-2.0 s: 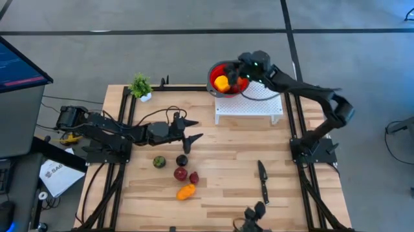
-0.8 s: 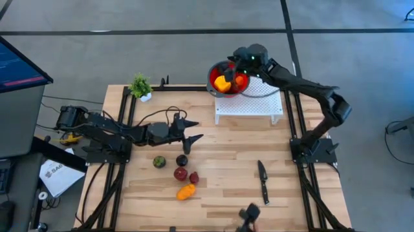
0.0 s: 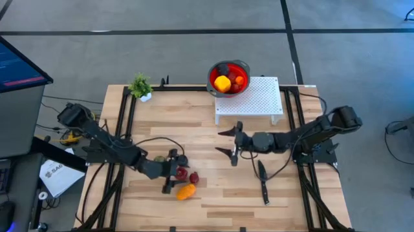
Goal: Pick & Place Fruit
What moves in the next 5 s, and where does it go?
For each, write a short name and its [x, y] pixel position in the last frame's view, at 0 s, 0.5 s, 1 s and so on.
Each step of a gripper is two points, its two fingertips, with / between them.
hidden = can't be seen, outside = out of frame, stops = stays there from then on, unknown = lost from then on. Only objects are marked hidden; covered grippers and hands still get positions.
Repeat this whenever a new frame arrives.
large red pomegranate: [180, 174] [179, 174] [175, 172] [179, 168] [186, 160] [194, 151] [201, 145] [206, 144] [210, 143] stops
robot's left gripper: [190, 167]/[188, 181] [185, 168]/[183, 180] [180, 167]/[179, 180] [189, 157]/[189, 169] [203, 140]/[204, 151] [204, 138]/[205, 150] [204, 138]/[205, 151] [200, 131]/[201, 145] [202, 137]/[201, 151] [208, 135]/[208, 149] [209, 136]/[209, 150]
robot's right gripper: [215, 147]/[218, 134] [213, 149]/[215, 136] [213, 150]/[215, 137] [213, 151]/[216, 139] [205, 156]/[206, 142] [198, 156]/[199, 139] [197, 152]/[199, 139] [207, 151]/[208, 141] stops

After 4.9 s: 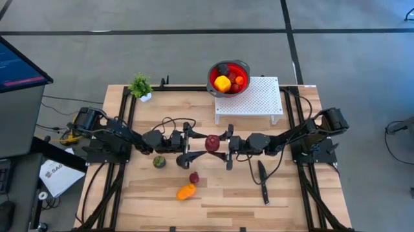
large red pomegranate: [212, 143] [211, 145] [209, 145] [210, 141] [210, 142] [210, 143] [212, 138] [221, 116] [230, 95] [236, 79] [235, 79]
robot's right gripper: [208, 152]/[209, 141] [208, 156]/[208, 144] [206, 155]/[206, 143] [216, 152]/[218, 141] [219, 151]/[219, 137] [210, 151]/[209, 135] [207, 147]/[207, 137] [218, 152]/[219, 142] [233, 100]/[239, 91] [232, 80]/[239, 73] [230, 84]/[236, 77]

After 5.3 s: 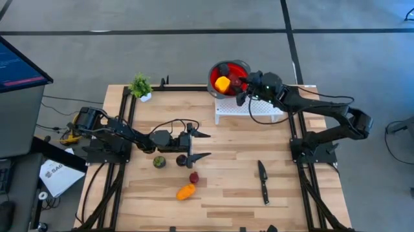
green artichoke: [159, 162] [159, 162] [159, 162] [159, 162] [157, 161] [167, 159] [183, 157] [198, 158] [203, 156] [208, 156] [222, 152]
robot's left gripper: [211, 137]/[212, 153] [211, 137]/[212, 153] [210, 142]/[210, 157] [177, 152]/[177, 166] [157, 153]/[162, 163] [161, 157]/[165, 165] [187, 149]/[187, 159] [208, 156]/[205, 167] [214, 153]/[211, 163] [214, 152]/[212, 163] [215, 146]/[212, 160]
robot's right gripper: [230, 85]/[236, 78] [231, 81]/[240, 71] [224, 121]/[227, 108] [217, 147]/[222, 133] [216, 143]/[221, 130] [216, 143]/[220, 130] [215, 152]/[218, 137] [210, 166]/[208, 150] [206, 166]/[201, 152] [205, 161]/[203, 151] [219, 163]/[217, 153]

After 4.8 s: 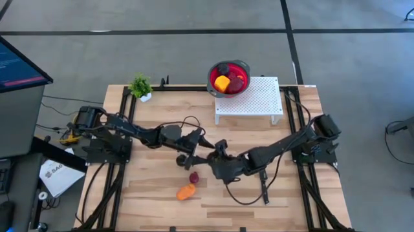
green artichoke: [214, 158] [234, 142] [237, 75] [232, 72] [231, 71] [234, 70] [237, 69] stops
robot's left gripper: [215, 148]/[212, 161] [215, 146]/[212, 160] [215, 146]/[213, 159] [215, 148]/[212, 161] [215, 148]/[212, 161] [215, 148]/[212, 161] [215, 150]/[212, 163] [193, 151]/[192, 165] [178, 152]/[181, 164] [184, 155]/[186, 167] [191, 152]/[193, 162]
robot's right gripper: [212, 164]/[210, 154] [233, 148]/[232, 137] [232, 80]/[238, 70] [230, 70]/[237, 63] [231, 72]/[238, 65] [230, 73]/[239, 64] [230, 72]/[238, 62] [225, 134]/[228, 121] [221, 162]/[222, 149] [213, 162]/[215, 149] [222, 160]/[224, 148]

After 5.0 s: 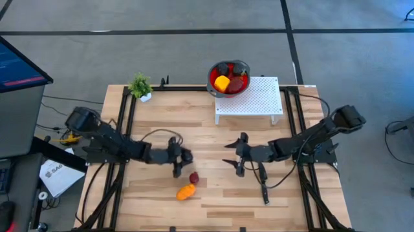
dark round mangosteen: [187, 157] [211, 112] [218, 71] stops
robot's left gripper: [191, 152]/[193, 162] [216, 100]/[220, 110] [216, 68]/[223, 75] [218, 65]/[225, 72] [218, 64]/[226, 74] [217, 60]/[225, 69] [218, 74]/[222, 88] [189, 143]/[188, 159] [182, 160]/[182, 174] [196, 168]/[195, 181] [202, 172]/[201, 182]
robot's right gripper: [222, 160]/[224, 148] [215, 162]/[218, 150] [213, 163]/[216, 152] [213, 162]/[216, 151] [213, 162]/[216, 151] [213, 162]/[216, 151] [213, 162]/[216, 152] [212, 163]/[214, 152] [210, 161]/[211, 150] [217, 166]/[217, 153] [219, 167]/[219, 154]

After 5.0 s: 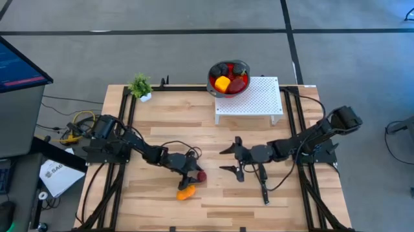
small dark red fruit: [201, 176] [209, 152] [225, 91] [226, 75] [229, 71] [233, 75] stops
robot's left gripper: [202, 172]/[201, 182] [210, 150]/[210, 159] [223, 87]/[226, 96] [223, 66]/[227, 75] [222, 64]/[227, 73] [227, 64]/[232, 77] [223, 80]/[227, 95] [186, 148]/[184, 162] [185, 181]/[185, 195] [188, 181]/[189, 195] [186, 185]/[187, 198]
robot's right gripper: [219, 167]/[219, 154] [225, 168]/[227, 156] [222, 158]/[225, 147] [221, 157]/[225, 146] [221, 156]/[225, 145] [221, 156]/[224, 145] [221, 153]/[225, 142] [220, 152]/[224, 141] [219, 150]/[223, 139] [217, 152]/[222, 141] [211, 160]/[214, 148]

